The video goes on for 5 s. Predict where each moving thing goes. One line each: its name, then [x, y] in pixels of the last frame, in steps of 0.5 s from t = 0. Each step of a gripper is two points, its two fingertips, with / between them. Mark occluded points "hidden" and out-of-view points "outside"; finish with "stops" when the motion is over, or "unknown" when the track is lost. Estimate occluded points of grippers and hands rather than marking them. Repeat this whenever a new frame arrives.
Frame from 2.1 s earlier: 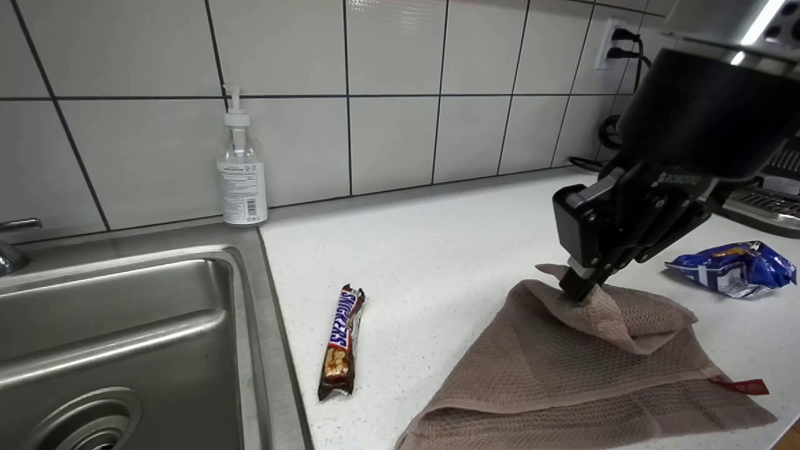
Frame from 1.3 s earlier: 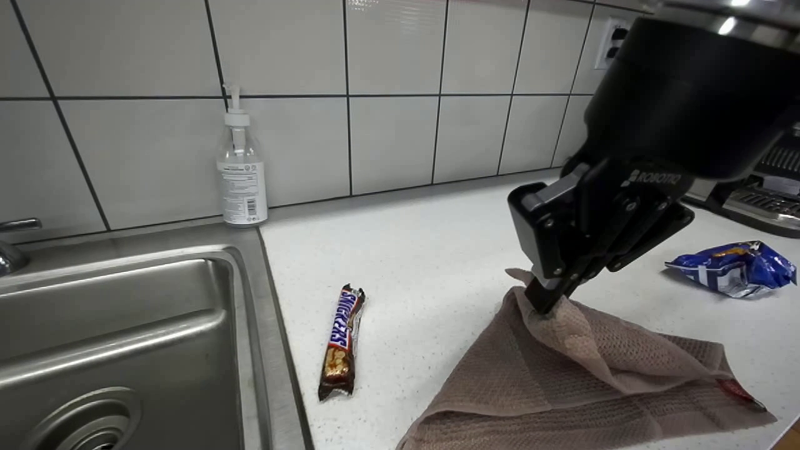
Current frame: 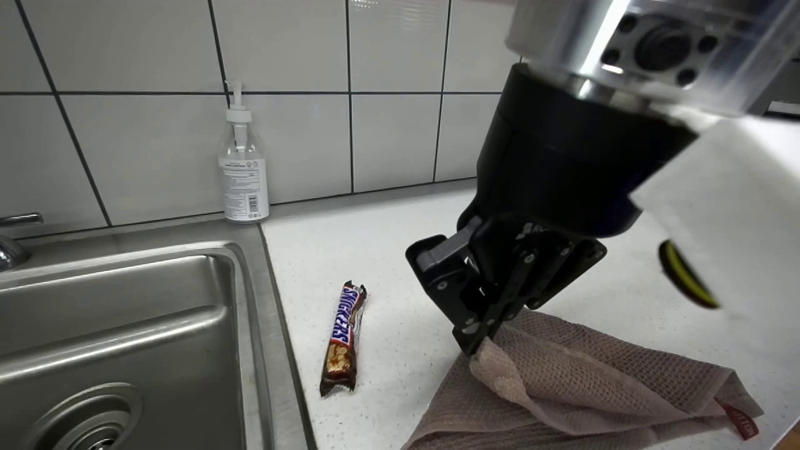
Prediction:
brown waffle-weave towel: [575, 391] [573, 391] [570, 392] [574, 393] [579, 394] [584, 395] [584, 395] [584, 395] [584, 395] [574, 398] [553, 398]
gripper: [464, 341]/[460, 343] [456, 339]/[453, 340] [475, 333]/[435, 348] [509, 319]/[415, 354] [526, 339]/[428, 373] [531, 349]/[434, 372] [532, 362]/[440, 381] [534, 373]/[444, 390] [533, 379]/[442, 394] [530, 391]/[435, 409] [527, 392]/[432, 414]

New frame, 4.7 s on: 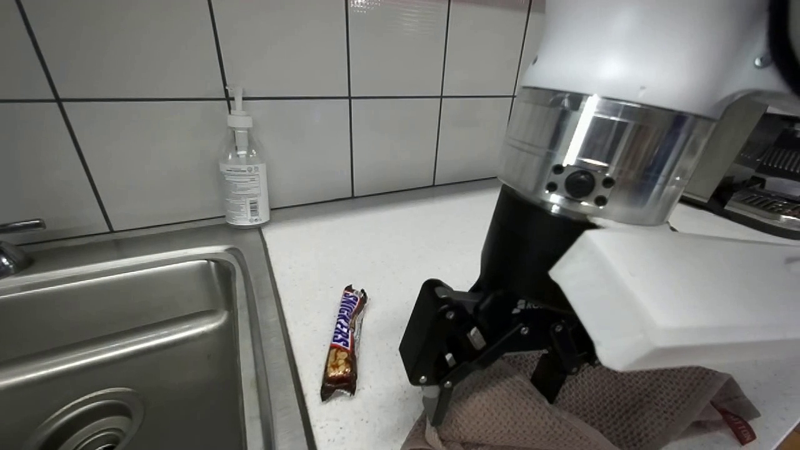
brown waffle-weave towel: [566, 399] [542, 396] [530, 394] stops
gripper: [528, 392]/[433, 412] [526, 393]/[430, 416] [524, 389]/[429, 416] [526, 383]/[431, 410] [530, 384]/[436, 412] [530, 384]/[436, 412] [530, 384]/[436, 412] [524, 368]/[433, 389] [526, 349]/[439, 363] [537, 331]/[454, 341] [551, 312]/[474, 324]

